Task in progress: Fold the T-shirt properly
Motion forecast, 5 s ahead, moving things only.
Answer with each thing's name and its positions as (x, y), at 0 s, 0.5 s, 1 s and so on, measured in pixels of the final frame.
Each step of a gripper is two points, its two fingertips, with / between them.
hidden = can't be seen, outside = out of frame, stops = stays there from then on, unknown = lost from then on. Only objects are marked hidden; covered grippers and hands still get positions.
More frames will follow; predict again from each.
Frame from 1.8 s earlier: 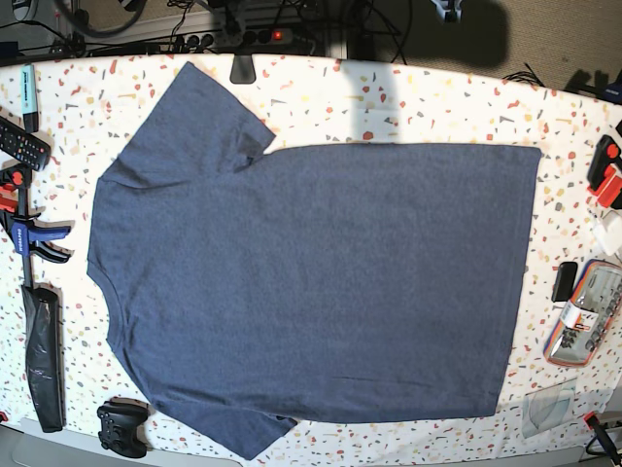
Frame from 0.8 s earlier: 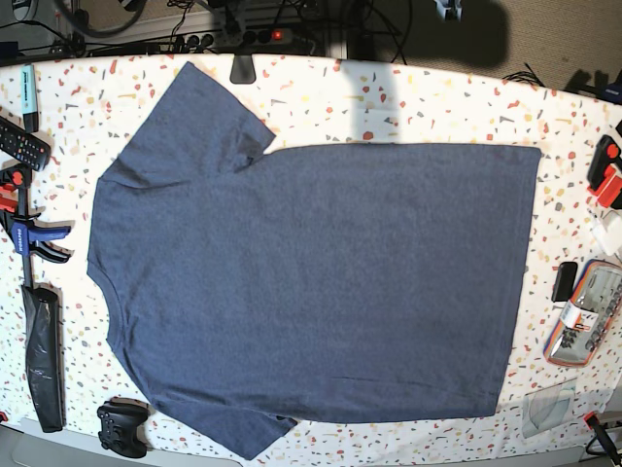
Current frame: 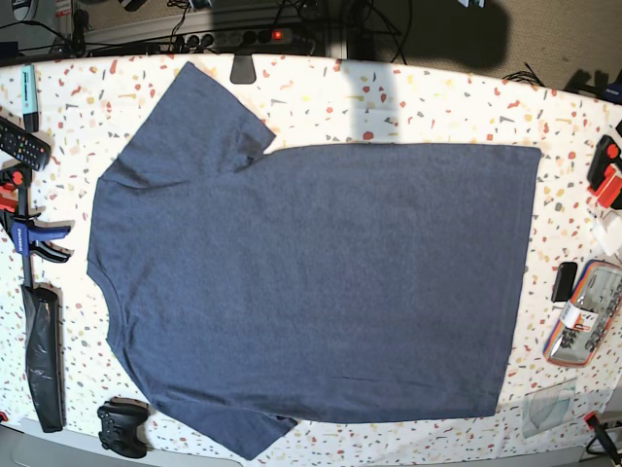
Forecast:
robot's left gripper: outside outside (516, 38)/(504, 26) (535, 88)/(524, 71) (537, 128)/(522, 104) (519, 145)/(508, 119) (527, 173)/(514, 147) (511, 151)/(511, 149) stops
robot's right gripper: outside outside outside (171, 22)/(158, 36) (140, 55)/(126, 69) (128, 67)/(113, 80) (120, 89)/(106, 102) (119, 91)/(104, 104) (135, 105)/(120, 124) (152, 111)/(143, 129) (167, 121)/(161, 137)

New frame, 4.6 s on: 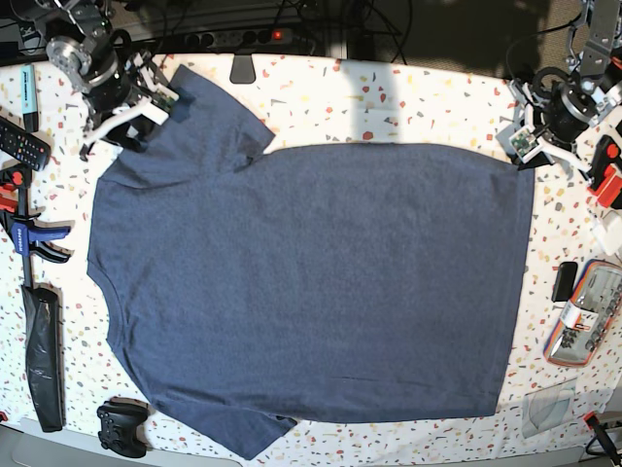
blue T-shirt: (298, 272) (298, 272) (294, 258) (286, 240) (285, 234) (284, 233) (286, 248) (287, 258) stops
robot's left gripper: (509, 152)/(508, 150) (511, 150)/(510, 149) (508, 152)/(507, 151) (502, 131)/(501, 130) (533, 121)/(531, 120) (541, 148)/(540, 147) (541, 189)/(539, 188) (513, 197)/(512, 196) (516, 220)/(513, 217) (558, 241)/(536, 232) (508, 222)/(508, 222)
robot's right gripper: (156, 116)/(148, 134) (167, 124)/(163, 132) (164, 138)/(163, 139) (141, 85)/(141, 86) (118, 51)/(117, 52) (103, 116)/(102, 116) (120, 176)/(119, 177) (114, 187)/(113, 188) (115, 191)/(101, 199) (116, 211)/(97, 220) (140, 187)/(140, 187)

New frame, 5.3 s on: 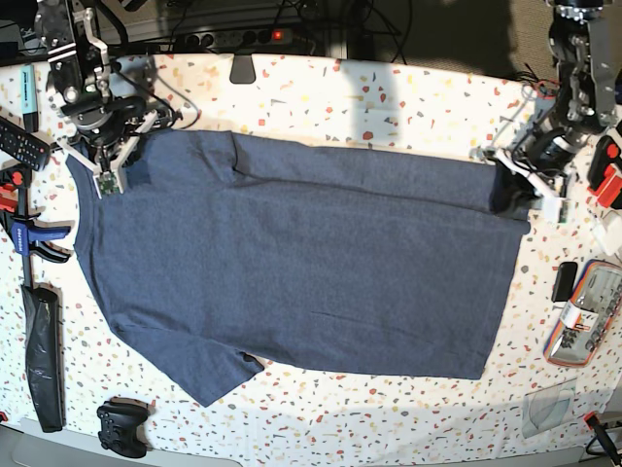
blue T-shirt: (287, 258) (283, 251) (282, 247) (282, 243) (281, 233) (276, 210) stops
robot's left gripper: (491, 211)/(491, 211) (479, 149)/(479, 149) (486, 196)/(486, 196) (489, 191)/(489, 191) (485, 134)/(485, 134) (479, 104)/(479, 104) (495, 137)/(495, 137) (546, 252)/(524, 243) (488, 328)/(471, 325) (488, 312)/(473, 314) (452, 307)/(443, 308)
robot's right gripper: (137, 171)/(136, 171) (141, 138)/(141, 138) (141, 126)/(141, 126) (141, 126)/(141, 126) (138, 120)/(138, 120) (113, 108)/(112, 108) (112, 115)/(112, 115) (94, 183)/(69, 191) (102, 193)/(74, 202) (103, 189)/(76, 198) (103, 186)/(75, 195)

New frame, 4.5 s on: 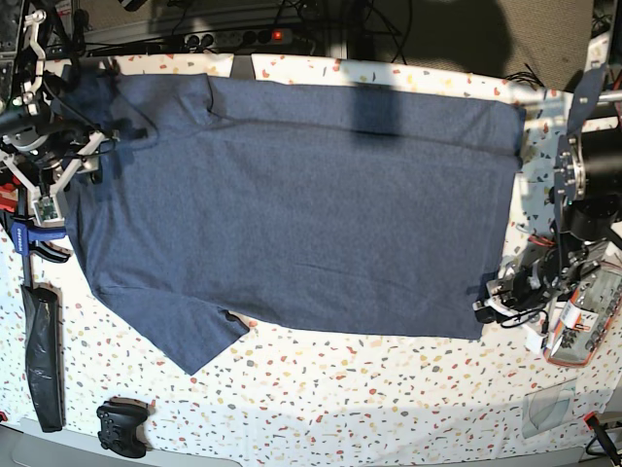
robot's left gripper: (488, 312)/(473, 314) (452, 307)/(443, 308) (462, 310)/(461, 310) (459, 310)/(458, 311) (458, 305)/(457, 306) (458, 303)/(457, 303) (449, 304)/(448, 304) (449, 305)/(448, 305) (449, 304)/(448, 304) (449, 305)/(448, 305) (441, 316)/(440, 316)
robot's right gripper: (103, 189)/(76, 198) (103, 186)/(75, 195) (103, 246)/(75, 251) (115, 326)/(93, 326) (110, 309)/(88, 309) (100, 297)/(98, 297) (101, 303)/(78, 304) (118, 296)/(97, 298) (116, 290)/(99, 291) (112, 290)/(110, 290) (113, 295)/(111, 295)

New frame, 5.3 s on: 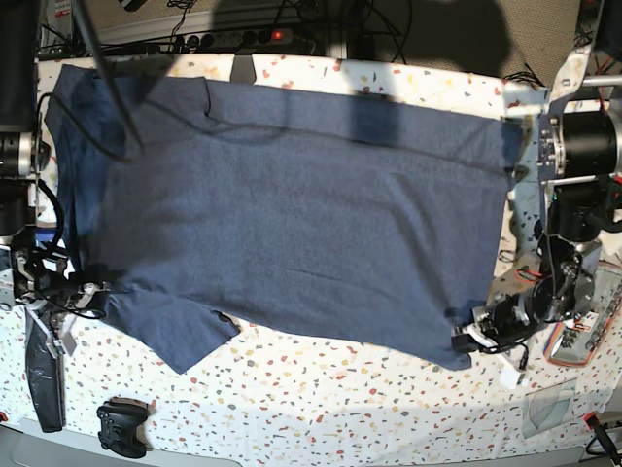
blue T-shirt: (273, 211) (275, 212) (286, 188) (286, 168) (282, 157) stops
robot's left gripper: (451, 340)/(449, 340) (464, 335)/(463, 334) (513, 292)/(512, 292) (507, 237)/(506, 236) (506, 205)/(505, 204) (520, 209)/(495, 202) stops
robot's right gripper: (107, 308)/(105, 309) (124, 297)/(122, 298) (95, 250)/(94, 251) (51, 216)/(49, 216) (65, 171)/(63, 172) (73, 207)/(47, 210) (151, 241)/(126, 247) (158, 234)/(141, 237) (146, 238)/(145, 238) (170, 200)/(169, 201) (190, 139)/(189, 140)

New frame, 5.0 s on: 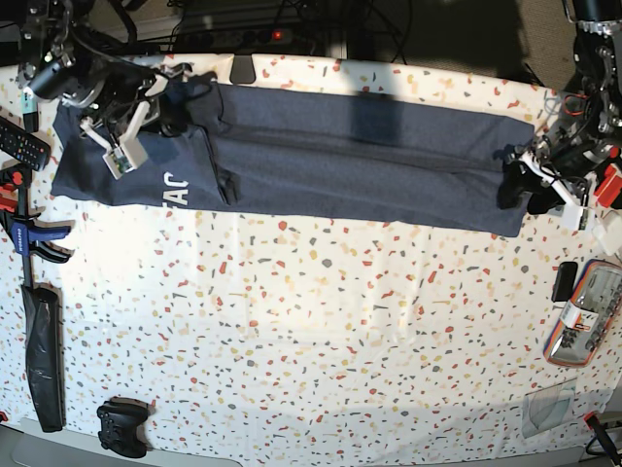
blue T-shirt: (285, 153) (285, 153) (285, 153) (286, 153) (316, 157) (338, 159) (314, 159) (294, 157) (288, 155) stops
robot's left gripper: (520, 210)/(495, 203) (520, 210)/(495, 203) (527, 199)/(503, 194) (508, 180)/(495, 180) (507, 178)/(504, 178) (564, 196)/(562, 196) (469, 198)/(466, 196) (361, 178)/(357, 176) (316, 184)/(301, 175) (326, 201)/(300, 184) (376, 218)/(350, 201)
robot's right gripper: (190, 139)/(189, 140) (222, 124)/(196, 145) (222, 129)/(196, 151) (222, 131)/(197, 152) (222, 139)/(196, 160) (222, 142)/(196, 163) (221, 142)/(195, 164) (221, 143)/(195, 164) (221, 143)/(195, 164) (208, 146)/(182, 166) (160, 167)/(132, 184)

